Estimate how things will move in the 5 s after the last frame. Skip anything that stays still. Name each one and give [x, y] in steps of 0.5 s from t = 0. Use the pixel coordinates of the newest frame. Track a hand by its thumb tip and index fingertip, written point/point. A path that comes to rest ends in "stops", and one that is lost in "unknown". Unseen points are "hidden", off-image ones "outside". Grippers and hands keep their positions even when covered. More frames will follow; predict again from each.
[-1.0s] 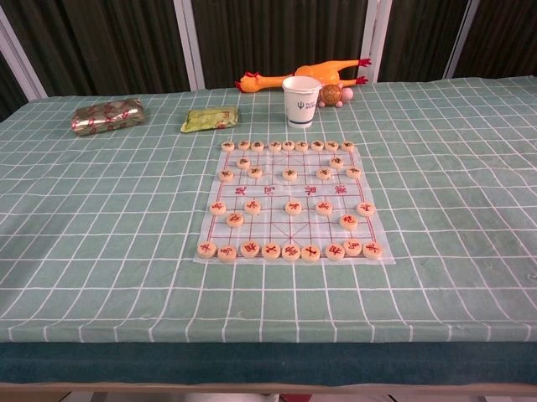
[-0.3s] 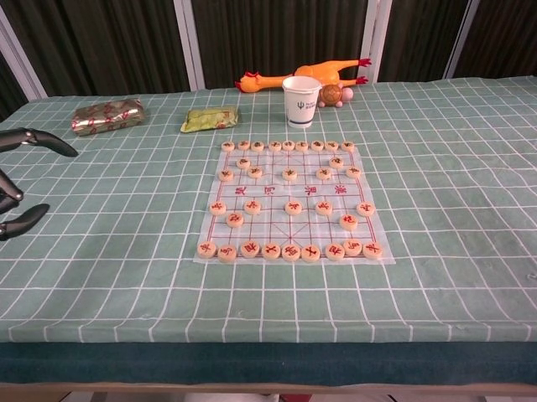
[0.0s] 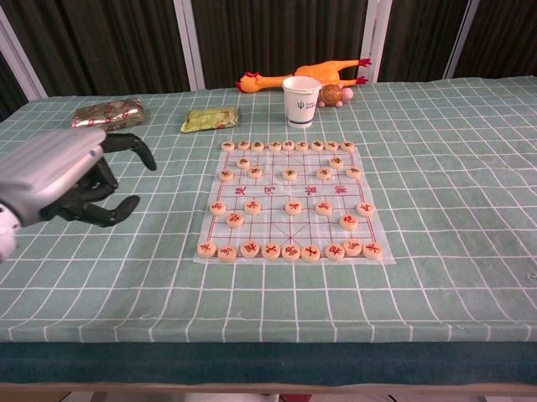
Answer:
round wooden xiangqi piece with red cannon character: [235, 219] [235, 219] [235, 219] [235, 219] [235, 219] [240, 215] [257, 209] [270, 214] [280, 217] [291, 221] [292, 222]
five-fingered robot hand: [138, 198]/[154, 169] [204, 211]/[213, 188] [230, 229]/[237, 208] [236, 231]/[243, 210] [235, 229]/[239, 212] [240, 224]/[243, 207] [256, 219]/[260, 201] [271, 224]/[274, 206] [281, 227]/[284, 209] [291, 231]/[294, 213] [294, 224]/[300, 202]

